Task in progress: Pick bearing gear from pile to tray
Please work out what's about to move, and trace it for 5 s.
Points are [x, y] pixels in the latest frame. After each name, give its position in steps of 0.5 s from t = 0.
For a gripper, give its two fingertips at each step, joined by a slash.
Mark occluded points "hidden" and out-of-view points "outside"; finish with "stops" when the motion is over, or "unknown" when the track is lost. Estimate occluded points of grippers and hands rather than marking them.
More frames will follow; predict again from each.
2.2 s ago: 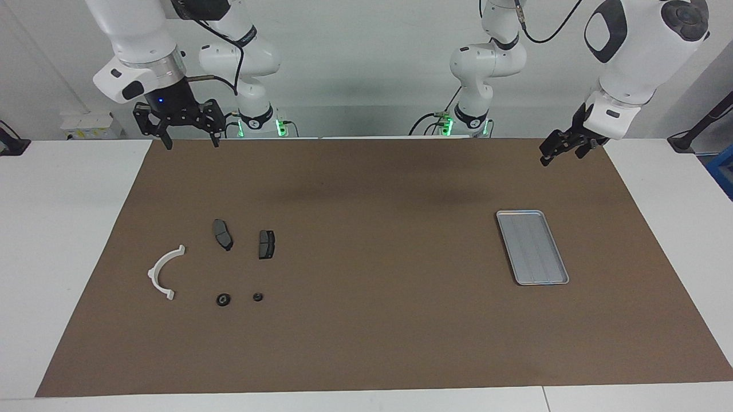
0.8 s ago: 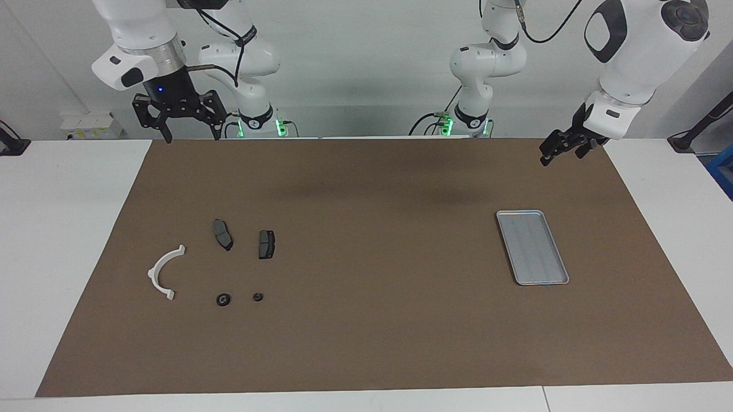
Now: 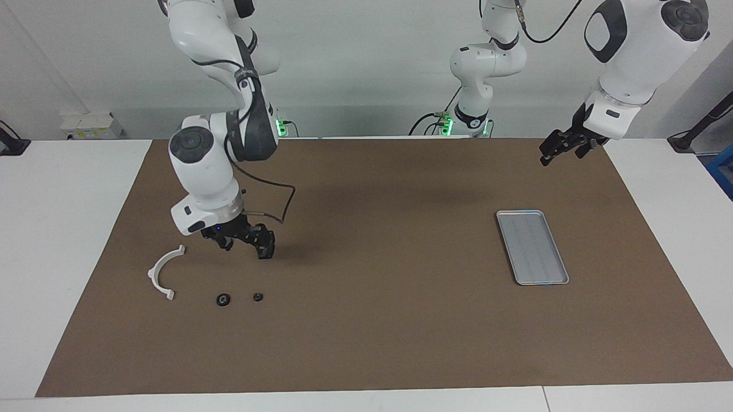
small black bearing gear: [258, 296] [258, 296] [258, 296] [258, 296] [258, 296] [258, 296] [259, 289] [336, 233] [408, 212] [415, 242] [412, 247]
robot's right gripper: [225, 246]/[259, 252] [237, 277]/[268, 286] [243, 285]/[272, 293] [240, 289]/[267, 297] [242, 291]/[265, 298] [251, 296]/[260, 299] [251, 287]/[259, 290] [322, 229]/[330, 232] [407, 205]/[414, 210] [412, 241]/[418, 245] [409, 246]/[416, 251]

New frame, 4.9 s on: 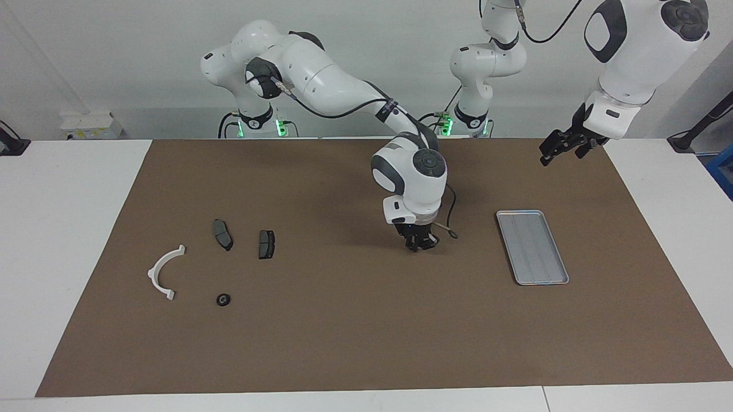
small black bearing gear: [412, 247] [410, 246] [410, 246] [410, 246] [410, 246] [410, 246] [451, 233] [500, 220] [531, 217] [526, 223] [525, 227]
large black bearing gear: [223, 300] [223, 300] [223, 300] [223, 300] [223, 300] [223, 300] [223, 300] [223, 300] [223, 293] [269, 257] [357, 227]
robot's left gripper: [546, 162]/[579, 155] [544, 167]/[576, 158] [474, 211]/[502, 199] [401, 251]/[426, 238] [404, 254]/[428, 241] [404, 252]/[422, 242] [416, 245]/[422, 241] [507, 218]/[514, 216] [532, 219]/[540, 218] [525, 225]/[532, 224] [522, 226]/[532, 224]
robot's right gripper: [409, 246]/[416, 250] [390, 236]/[411, 253] [299, 232]/[333, 246] [209, 274]/[246, 278] [198, 288]/[232, 292] [205, 297]/[238, 301] [204, 301]/[237, 305] [210, 303]/[233, 306] [216, 304]/[228, 306] [245, 252]/[258, 254] [360, 216]/[371, 221]

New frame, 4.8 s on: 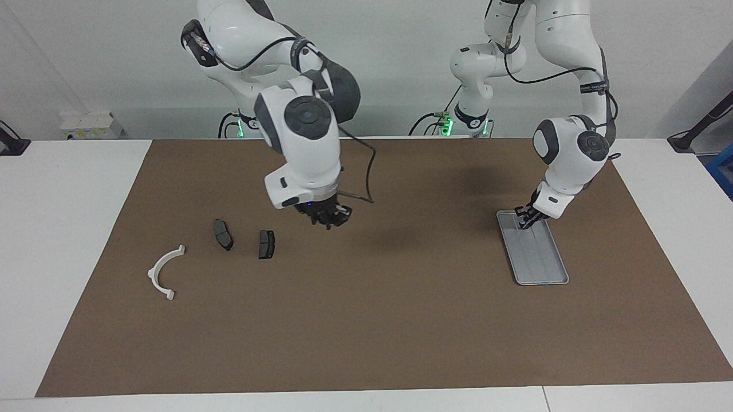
large black bearing gear: [325, 222] [402, 234] [401, 256] [399, 257] [399, 257] [399, 257] hidden [393, 261] [399, 262] [422, 263] [516, 265]
robot's left gripper: [524, 226]/[531, 224] [517, 226]/[540, 221] [523, 225]/[550, 218] [517, 226]/[544, 218] [490, 233]/[516, 223] [425, 251]/[450, 238] [390, 271]/[415, 256] [393, 271]/[415, 257] [399, 266]/[409, 259] [445, 266]/[455, 259] [529, 267]/[539, 262]
robot's right gripper: [319, 221]/[331, 226] [394, 234]/[404, 240] [395, 257]/[404, 262] [390, 258]/[405, 266] [364, 257]/[391, 274] [312, 263]/[341, 281] [275, 268]/[308, 281] [236, 263]/[274, 266] [185, 226]/[225, 226] [175, 162]/[217, 162] [172, 150]/[215, 151]

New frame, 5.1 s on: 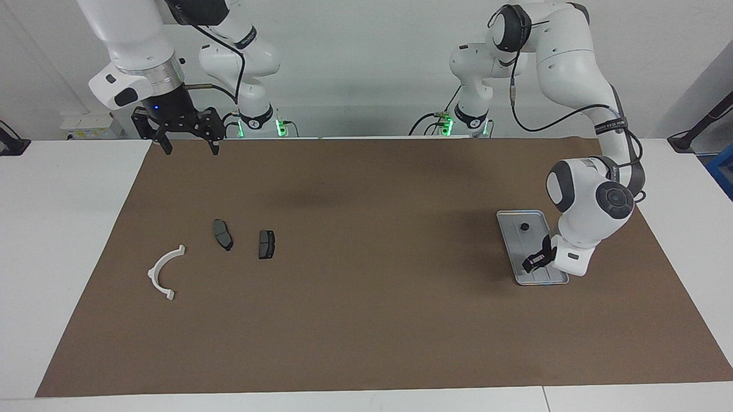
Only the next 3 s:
robot's left gripper: [533, 269]/[544, 264] [531, 266]/[542, 262] [532, 264]/[547, 258] [557, 237]/[584, 225] [558, 180]/[587, 169] [555, 176]/[584, 165] [552, 175]/[583, 166]

